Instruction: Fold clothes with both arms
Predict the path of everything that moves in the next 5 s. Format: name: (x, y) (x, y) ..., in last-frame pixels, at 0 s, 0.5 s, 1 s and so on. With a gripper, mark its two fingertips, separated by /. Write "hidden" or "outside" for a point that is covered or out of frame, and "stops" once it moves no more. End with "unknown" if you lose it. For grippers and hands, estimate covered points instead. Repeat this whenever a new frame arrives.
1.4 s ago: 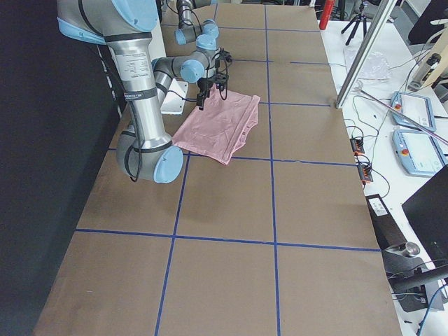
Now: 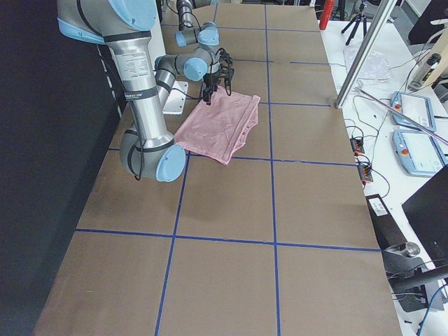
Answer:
pink shirt: (219, 125) (226, 120) (232, 115) (240, 110) (251, 107) (258, 105) stops
robot's left gripper: (214, 87)/(217, 90) (222, 85)/(222, 86) (240, 78)/(240, 78) (265, 77)/(265, 77) (287, 80)/(287, 80) (298, 87)/(298, 87) (299, 85)/(301, 88) (283, 74)/(288, 78) (253, 67)/(261, 71) (224, 75)/(233, 80) (214, 79)/(223, 85)
robot's right gripper: (214, 92)/(209, 105) (215, 92)/(210, 105) (218, 90)/(212, 103) (219, 88)/(214, 101) (220, 89)/(215, 102) (221, 89)/(216, 102) (225, 90)/(219, 103) (227, 86)/(222, 100) stops

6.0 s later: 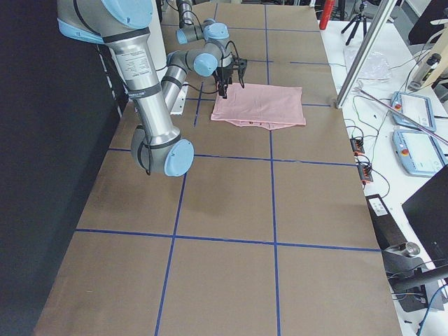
robot's right gripper: (230, 85)/(225, 98) (230, 85)/(225, 98) (229, 85)/(222, 98) (226, 93)/(216, 103) (232, 99)/(221, 108) (229, 104)/(218, 112) (227, 108)/(215, 116) (225, 110)/(214, 118) (224, 111)/(214, 118) (222, 113)/(217, 116) (221, 113)/(220, 113)

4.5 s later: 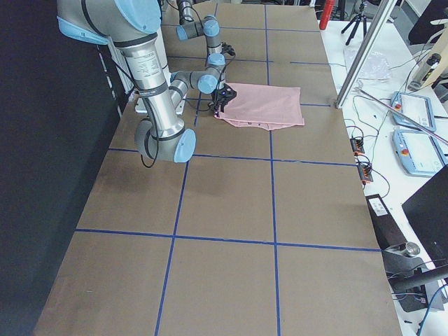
pink shirt: (260, 106) (259, 106) (258, 106) (252, 104) (250, 103) (248, 103) (246, 102) (252, 103) (257, 104) stops
robot's left gripper: (221, 82)/(221, 82) (221, 82)/(221, 82) (219, 77)/(219, 78) (211, 71)/(211, 71) (200, 65)/(200, 65) (212, 65)/(213, 65) (230, 69)/(230, 69) (247, 70)/(247, 70) (268, 75)/(272, 76) (268, 71)/(277, 75) (277, 54)/(284, 58)
robot's right gripper: (222, 113)/(217, 116) (221, 112)/(220, 113) (221, 106)/(220, 107) (214, 103)/(213, 104) (202, 99)/(202, 100) (215, 100)/(215, 100) (227, 102)/(226, 103) (245, 104)/(244, 105) (281, 104)/(276, 109) (302, 103)/(289, 113) (316, 115)/(306, 128)

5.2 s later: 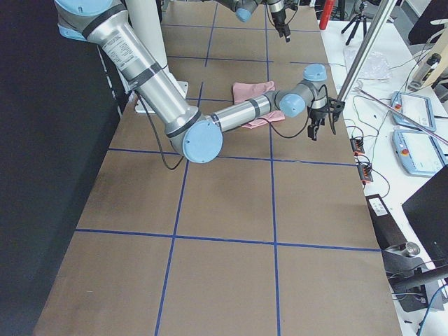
robot's left gripper: (281, 40)/(287, 44) (282, 5)/(283, 12) outside outside outside/(248, 1) outside/(246, 1) outside/(248, 0) outside/(248, 0) outside/(248, 2) stops
robot's right gripper: (321, 125)/(314, 139) (315, 166)/(318, 186) (281, 188)/(286, 212) (264, 199)/(267, 224) (259, 205)/(261, 229) (256, 208)/(259, 233) (256, 210)/(258, 235) (255, 216)/(255, 242) stops

